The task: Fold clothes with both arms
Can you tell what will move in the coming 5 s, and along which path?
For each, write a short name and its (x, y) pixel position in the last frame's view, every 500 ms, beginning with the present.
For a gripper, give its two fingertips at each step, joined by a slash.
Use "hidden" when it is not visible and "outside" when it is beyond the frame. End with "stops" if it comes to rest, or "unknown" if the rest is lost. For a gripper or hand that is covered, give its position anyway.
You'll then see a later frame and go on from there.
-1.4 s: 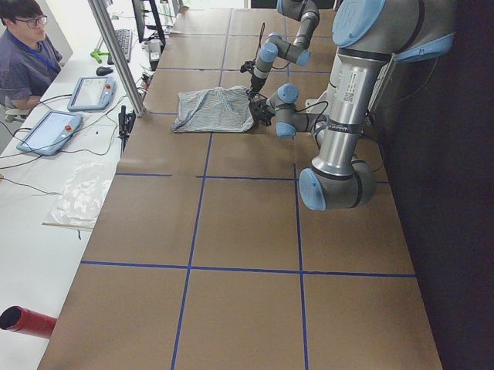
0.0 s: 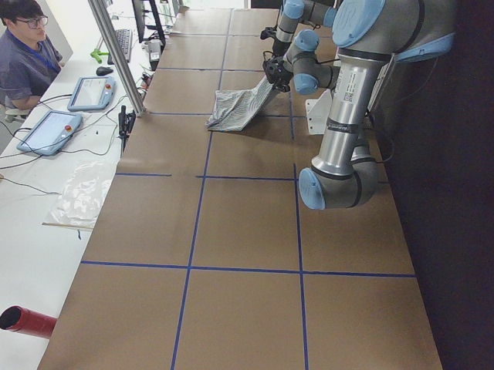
striped garment: (241, 107) (238, 109) (235, 111) (232, 111) (228, 110) stops
robot's left gripper: (273, 89)/(273, 88) (260, 91)/(259, 91) (235, 94)/(235, 93) (220, 105)/(220, 104) (217, 111)/(217, 111) (212, 114)/(212, 114) (211, 118)/(211, 118) (210, 125)/(210, 113) (209, 131)/(211, 114) stops
robot's right gripper: (270, 75)/(271, 75) (263, 77)/(263, 77) (245, 87)/(246, 86) (230, 91)/(230, 90) (222, 91)/(223, 90) (221, 93)/(222, 93) (222, 93)/(222, 93) (218, 95)/(224, 89) (226, 102)/(231, 92) (230, 106)/(233, 94) (218, 100)/(220, 86)

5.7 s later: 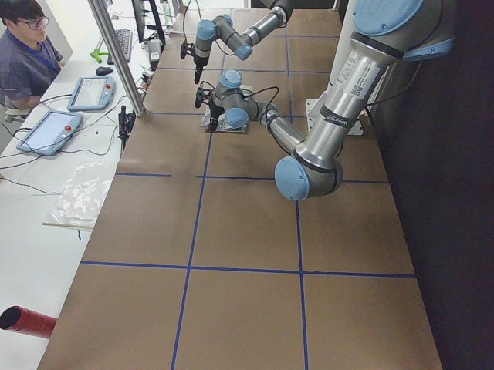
robot's left gripper: (210, 130)/(212, 114) (213, 128)/(215, 113) (209, 129)/(210, 116) (204, 141)/(208, 129) (190, 144)/(196, 132) (181, 142)/(192, 130) (168, 171)/(187, 159) (190, 232)/(206, 211) (219, 277)/(228, 248) (229, 280)/(236, 251) (222, 281)/(232, 253)
robot's right gripper: (197, 84)/(200, 72) (199, 78)/(202, 67) (201, 76)/(203, 65) (201, 76)/(204, 65) (203, 75)/(205, 64) (209, 54)/(209, 45) (222, 21)/(219, 13) (249, 11)/(246, 4) (261, 9)/(260, 2) stops

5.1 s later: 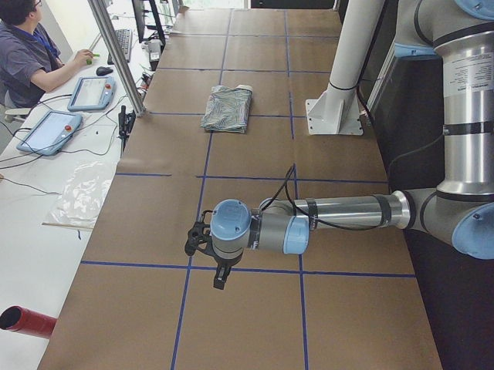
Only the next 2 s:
robot's left gripper: (222, 281)/(231, 253) (226, 276)/(234, 249) (229, 272)/(236, 244) stops

